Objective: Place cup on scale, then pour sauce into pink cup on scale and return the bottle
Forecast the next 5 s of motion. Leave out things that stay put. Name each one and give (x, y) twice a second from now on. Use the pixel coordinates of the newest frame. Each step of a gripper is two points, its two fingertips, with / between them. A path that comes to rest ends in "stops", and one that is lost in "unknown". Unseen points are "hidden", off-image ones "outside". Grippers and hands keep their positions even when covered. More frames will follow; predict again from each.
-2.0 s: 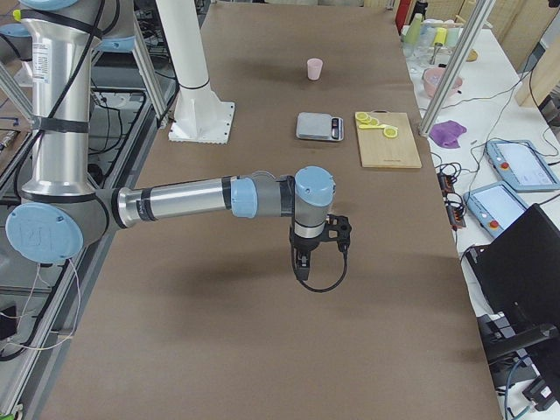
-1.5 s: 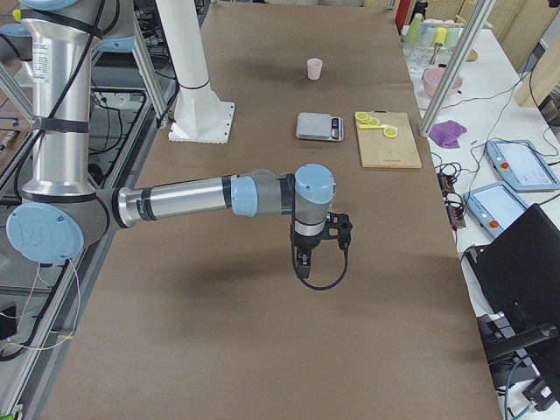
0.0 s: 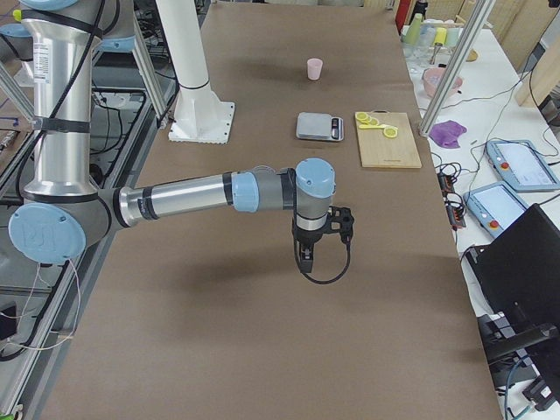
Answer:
pink cup: (314, 69) (314, 69) (314, 69) (314, 69) (314, 69) (314, 69) (314, 69) (315, 68) (316, 66) (319, 71) (326, 81)
robot's left gripper: outside outside (317, 7)/(318, 13) (312, 33)/(314, 41) (314, 47)/(316, 55) (311, 54)/(313, 63) (311, 57)/(312, 65) (312, 61)/(313, 66) (313, 63)/(313, 64) (318, 53)/(318, 54) (324, 58)/(324, 58)

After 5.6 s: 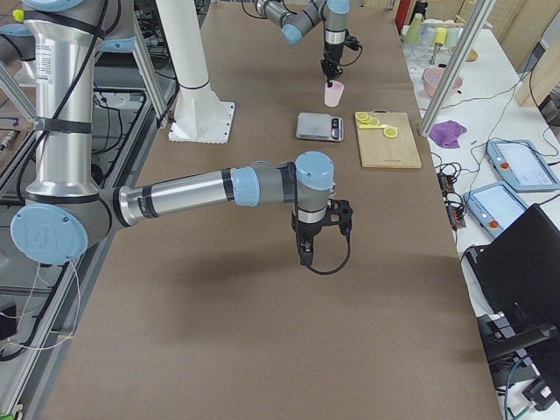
pink cup: (333, 94) (327, 109) (322, 111) (318, 113) stops
robot's left gripper: (328, 87)/(328, 87) (322, 103)/(323, 104) (317, 105)/(318, 105) (313, 107)/(314, 107) (308, 99)/(316, 106) (308, 76)/(318, 84) (310, 65)/(319, 74) stops
robot's right gripper: (303, 235)/(304, 262) (303, 233)/(305, 261) (303, 233)/(305, 261) (303, 233)/(304, 260) (302, 231)/(304, 259) (301, 226)/(303, 253) (302, 191)/(302, 216) (300, 162)/(296, 186) (294, 170)/(292, 194) (291, 184)/(290, 205) (292, 189)/(292, 209)

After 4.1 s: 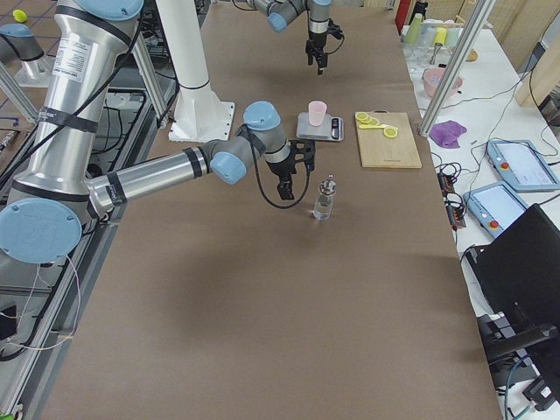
robot's right gripper: (294, 174)/(292, 198) (290, 185)/(290, 206) (293, 189)/(293, 210) (295, 191)/(298, 213) (298, 197)/(301, 217) (303, 194)/(307, 213) (308, 192)/(313, 209) (310, 193)/(315, 211) (314, 194)/(319, 212) (320, 193)/(325, 211) (324, 194)/(329, 212)

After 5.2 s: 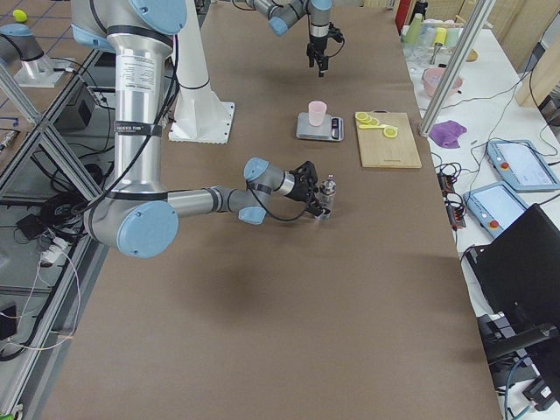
clear glass sauce bottle: (325, 199) (325, 199) (325, 199) (326, 199) (329, 186) (333, 172) (336, 159) (329, 138) (323, 121) (317, 111) (316, 115)
robot's right gripper: (324, 195)/(329, 212) (325, 194)/(330, 211) (326, 195)/(331, 212) (328, 196)/(332, 211) (329, 193)/(333, 206) (336, 181)/(340, 195) (338, 159)/(342, 172) (336, 140)/(339, 149) (325, 126)/(328, 132) (319, 114)/(323, 120) (319, 118)/(323, 123)

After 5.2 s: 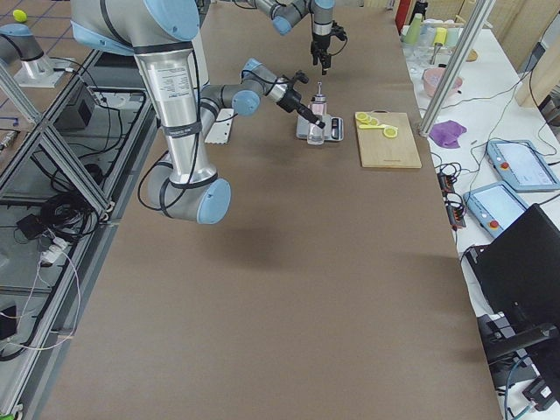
clear glass sauce bottle: (317, 118) (314, 123) (314, 123) (314, 123) (315, 123) (315, 127) (316, 131) (316, 133) (320, 130) stops
robot's right gripper: (320, 124)/(324, 127) (317, 132)/(322, 131) (315, 128)/(320, 124) (316, 130)/(321, 124) (318, 132)/(323, 125) (318, 135)/(323, 129) (317, 142)/(323, 137) (319, 141)/(324, 134) (323, 137)/(327, 129) (326, 137)/(330, 127) (327, 137)/(331, 126)

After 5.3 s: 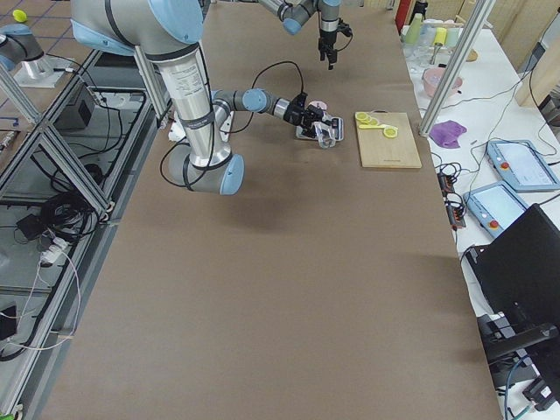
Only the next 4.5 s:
clear glass sauce bottle: (324, 129) (325, 129) (327, 128) (328, 125) (328, 122) (326, 118) (324, 115) (325, 114) (329, 117) (334, 119)
robot's right gripper: (328, 137)/(331, 126) (329, 135)/(332, 124) (332, 134)/(334, 122) (336, 131)/(338, 118) (337, 128)/(338, 115) (333, 128)/(335, 117) (329, 126)/(332, 119) (328, 116)/(331, 113) (332, 113)/(336, 113) (337, 120)/(341, 125)

